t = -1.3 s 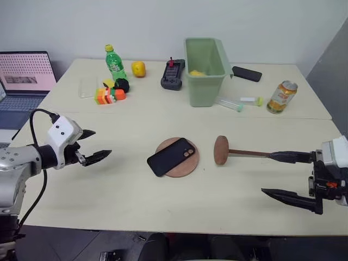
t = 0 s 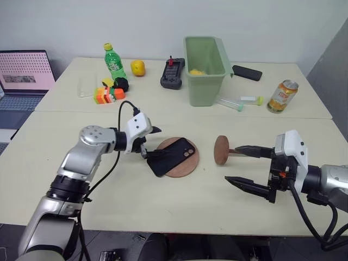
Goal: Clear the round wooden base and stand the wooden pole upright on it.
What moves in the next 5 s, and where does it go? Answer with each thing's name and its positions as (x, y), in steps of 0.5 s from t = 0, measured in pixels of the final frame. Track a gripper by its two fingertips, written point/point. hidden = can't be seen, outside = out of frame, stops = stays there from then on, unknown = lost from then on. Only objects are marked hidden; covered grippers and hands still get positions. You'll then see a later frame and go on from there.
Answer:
black phone case: (171, 157) (172, 157) (170, 151) (115, 131) (80, 147) (80, 147) (78, 149) stops
wooden pole with round top: (246, 151) (246, 151) (246, 151) (246, 151) (246, 151) (246, 151) (246, 151) (246, 151) (240, 140) (228, 121) (200, 106)
left gripper: (162, 130)/(170, 151) (168, 137)/(172, 149) (168, 136)/(172, 141) (111, 118)/(115, 121) (74, 136)/(76, 139) (117, 119)/(124, 132) (165, 127)/(170, 146) (190, 139)/(192, 159) (183, 139)/(185, 158) (166, 136)/(169, 154) (152, 138)/(155, 157)
right gripper: (234, 148)/(225, 177) (232, 149)/(223, 179) (230, 150)/(222, 180) (222, 146)/(215, 178) (198, 142)/(196, 176) (225, 134)/(219, 165) (241, 136)/(234, 163) (242, 141)/(241, 164) (236, 134)/(237, 152) (227, 121)/(227, 131) (196, 111)/(194, 117)

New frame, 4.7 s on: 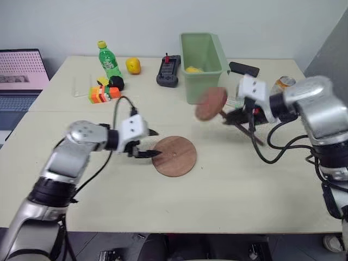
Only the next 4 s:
wooden pole with round top: (224, 113) (183, 101) (172, 104) (169, 107) (168, 110) stops
left gripper: (159, 134)/(163, 152) (147, 141)/(150, 160) (146, 143)/(148, 162) stops
right gripper: (224, 116)/(223, 123) (177, 107)/(175, 113) (165, 109)/(163, 115) (164, 112)/(161, 117) (164, 116)/(161, 121) (165, 117)/(162, 121) (165, 119)/(162, 123) (165, 115)/(163, 121) (175, 140)/(168, 150)

